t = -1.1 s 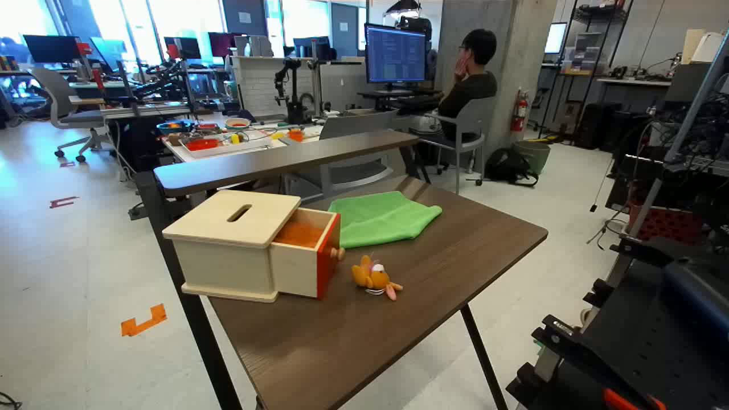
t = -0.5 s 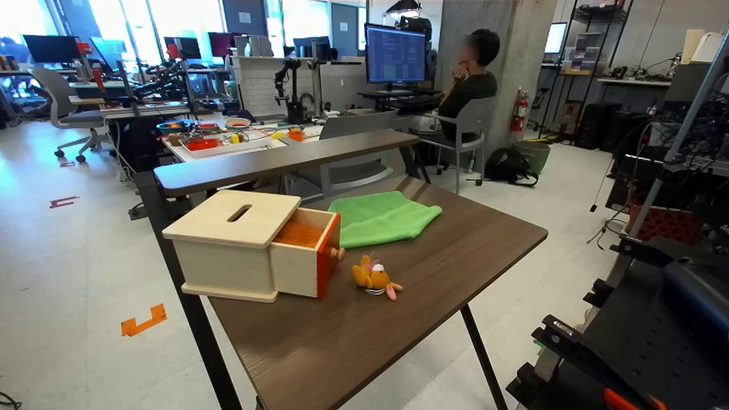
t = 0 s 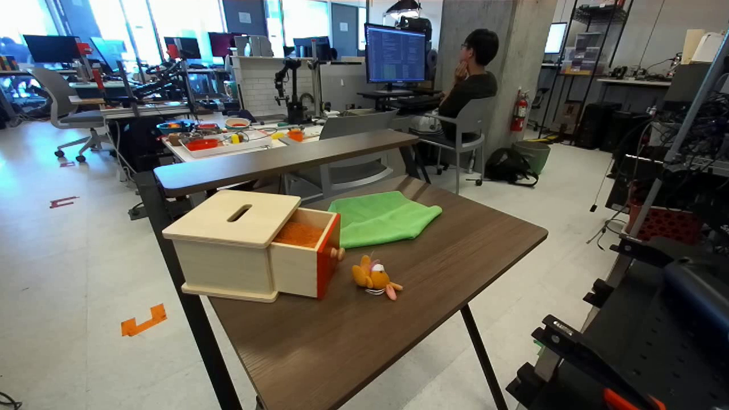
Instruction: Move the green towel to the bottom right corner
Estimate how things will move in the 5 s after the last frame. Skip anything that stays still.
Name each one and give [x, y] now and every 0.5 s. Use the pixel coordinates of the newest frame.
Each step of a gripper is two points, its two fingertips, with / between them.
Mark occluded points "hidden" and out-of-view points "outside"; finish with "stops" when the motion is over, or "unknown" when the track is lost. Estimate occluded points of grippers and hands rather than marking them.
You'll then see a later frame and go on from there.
green towel: [382, 219] [382, 219] [382, 219] [382, 219] [382, 219] [382, 219] [382, 219] [391, 219] [412, 220] [433, 221] [457, 224]
gripper: outside outside [648, 17]/[608, 1] [552, 116]/[506, 112] [468, 163]/[422, 161] [406, 188]/[364, 184] [386, 212]/[348, 208] [386, 221]/[350, 218] [404, 222]/[368, 220] [434, 226]/[398, 225] [481, 230]/[443, 230]

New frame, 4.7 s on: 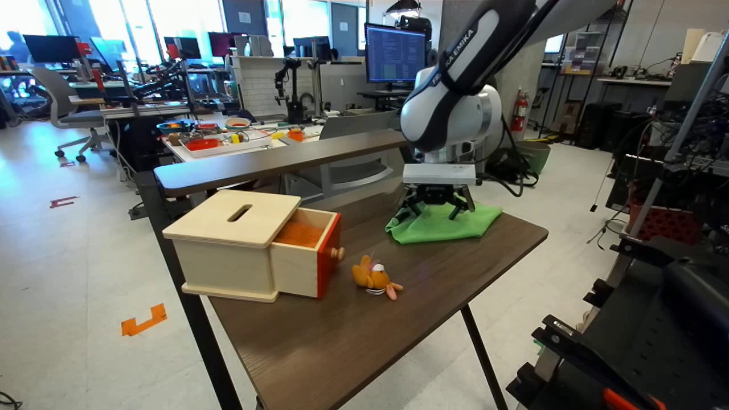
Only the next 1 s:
green towel: [443, 221] [470, 228] [497, 234]
gripper: [454, 227]/[418, 226] [505, 235]/[465, 236] [534, 213]/[491, 214]

